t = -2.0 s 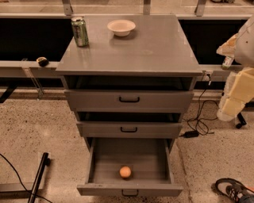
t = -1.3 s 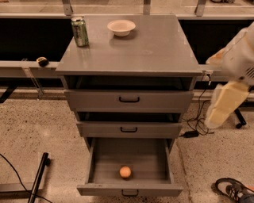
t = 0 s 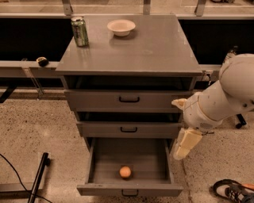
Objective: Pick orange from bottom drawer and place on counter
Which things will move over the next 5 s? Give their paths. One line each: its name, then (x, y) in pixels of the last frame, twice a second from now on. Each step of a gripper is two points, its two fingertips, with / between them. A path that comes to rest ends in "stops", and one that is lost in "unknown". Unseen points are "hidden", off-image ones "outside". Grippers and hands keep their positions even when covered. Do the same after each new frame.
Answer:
robot gripper with cream fingers: (172, 103)/(177, 158) (148, 112)/(148, 160) (135, 113)/(129, 156) (135, 114)/(127, 155) (135, 117)/(125, 157) (137, 128)/(123, 162) (142, 133)/(128, 165) (140, 139)/(129, 170) (136, 147)/(129, 179) (132, 153)/(128, 185) (128, 158)/(125, 179)

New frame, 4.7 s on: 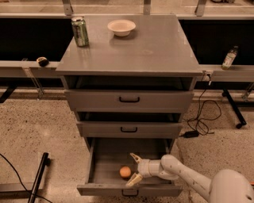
orange: (125, 172) (125, 172) (125, 172) (123, 174) (122, 176) (120, 178) (117, 176) (113, 175) (108, 178) (105, 173) (103, 172)
robot gripper with cream fingers: (131, 153)/(127, 186) (126, 160)/(124, 176) (125, 167)/(124, 169) (126, 167)/(125, 177) (125, 164)/(123, 181) (124, 161)/(121, 182) (120, 164)/(118, 181) (117, 168)/(116, 178) (115, 171)/(115, 173) (116, 167)/(116, 169) (116, 166)/(116, 168)

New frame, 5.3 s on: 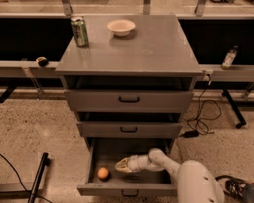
orange: (103, 173) (107, 171) (104, 169) (107, 170) (110, 172) (112, 172) (110, 172) (113, 168) (122, 155) (129, 145) (134, 137)
robot gripper with cream fingers: (115, 166)/(115, 168) (115, 157)/(113, 177) (114, 154)/(112, 181) (112, 157)/(110, 180) (109, 160)/(108, 179) (107, 163)/(107, 178) (106, 165)/(106, 178) (109, 161)/(108, 174) (117, 149)/(116, 162) (124, 138)/(123, 152) (128, 130)/(128, 145)

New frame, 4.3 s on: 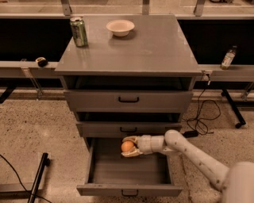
orange: (128, 147) (132, 140) (137, 132) (141, 121) (143, 103) (141, 98) (139, 92) (124, 71) (112, 57) (108, 54) (110, 52)
robot gripper with cream fingers: (123, 140)/(122, 154) (127, 132)/(126, 147) (131, 125)/(130, 140) (134, 113)/(134, 129) (135, 94)/(135, 113) (133, 88)/(133, 107) (131, 82)/(130, 101) (117, 61)/(115, 81) (106, 48)/(102, 65) (103, 46)/(97, 60) (107, 44)/(99, 56)

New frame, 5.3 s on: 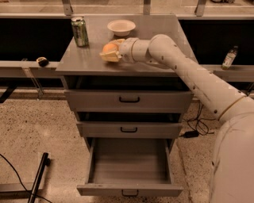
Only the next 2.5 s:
robot gripper with cream fingers: (108, 43)/(100, 55) (109, 43)/(101, 54) (116, 38)/(99, 59) (122, 34)/(98, 65) (131, 28)/(104, 61) (140, 22)/(110, 57)

